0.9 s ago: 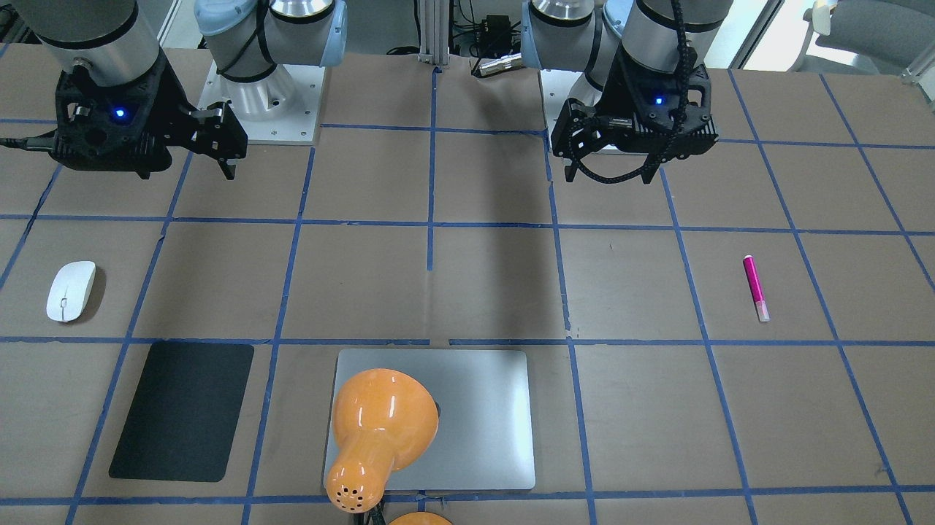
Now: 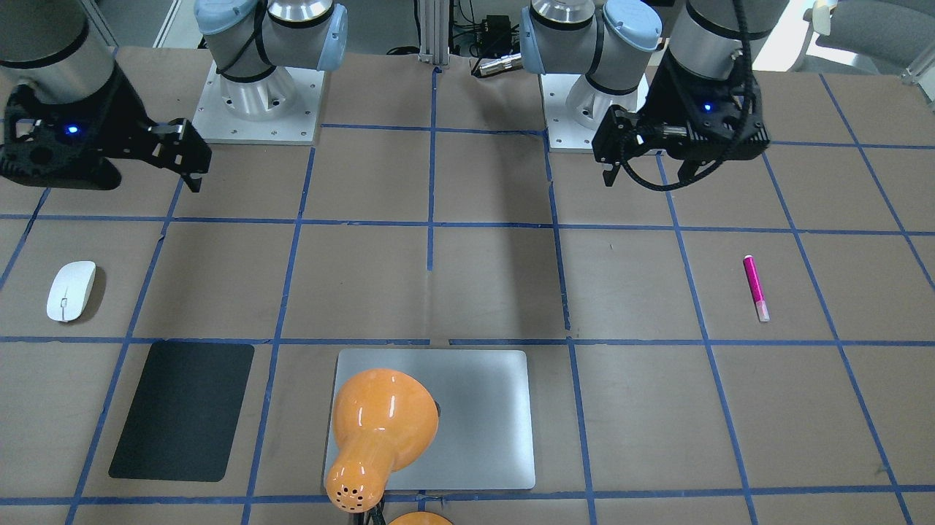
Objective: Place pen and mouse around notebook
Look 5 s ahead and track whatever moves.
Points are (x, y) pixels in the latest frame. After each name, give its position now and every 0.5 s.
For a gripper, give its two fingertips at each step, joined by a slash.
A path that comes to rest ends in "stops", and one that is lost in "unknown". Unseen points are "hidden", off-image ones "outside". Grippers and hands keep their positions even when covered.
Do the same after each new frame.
white computer mouse: (72, 290) (72, 290) (72, 290) (72, 290) (72, 290) (72, 291) (73, 291) (73, 292) (81, 308) (100, 346) (122, 381)
pink pen: (755, 287) (755, 287) (755, 287) (755, 287) (755, 287) (724, 283) (690, 278) (655, 275) (598, 276) (510, 274) (442, 273)
robot's left gripper: (681, 184)/(613, 184) (777, 223)/(718, 220) (784, 265)/(733, 256) (780, 284)/(734, 275) (768, 290)/(737, 283) (754, 286)/(745, 285) (717, 276)/(710, 277) (640, 274)/(634, 279) (530, 271)/(525, 278) (468, 270)/(465, 278) (439, 272)/(437, 279)
robot's right gripper: (192, 189)/(115, 185) (69, 239)/outside (39, 276)/outside (67, 284)/(9, 278) (86, 288)/(32, 286) (98, 291)/(46, 290) (100, 291)/(49, 290) (96, 294)/(64, 293) (80, 297)/(46, 296) (102, 332)/(64, 331) (153, 388)/(115, 386)

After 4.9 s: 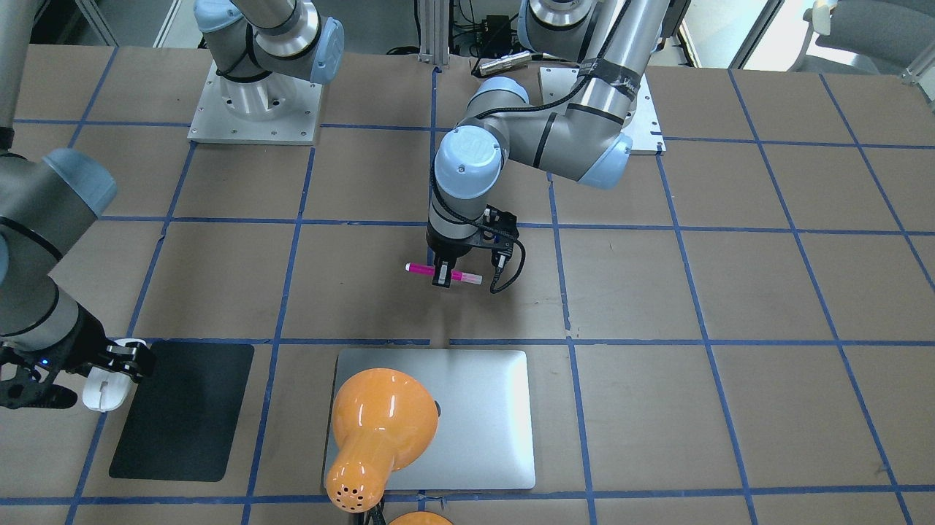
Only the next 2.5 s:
white computer mouse: (114, 376) (146, 395) (169, 408) (173, 411) stops
robot's left gripper: (443, 271)/(442, 279) (434, 272)/(433, 281) (447, 258)/(435, 293) (502, 218)/(457, 247) (588, 181)/(528, 181) (649, 195)/(580, 188)
robot's right gripper: (141, 376)/(102, 374) (186, 405)/(148, 402) (196, 410)/(160, 406) (198, 412)/(154, 408) (188, 398)/(128, 392) (179, 294)/(112, 288)

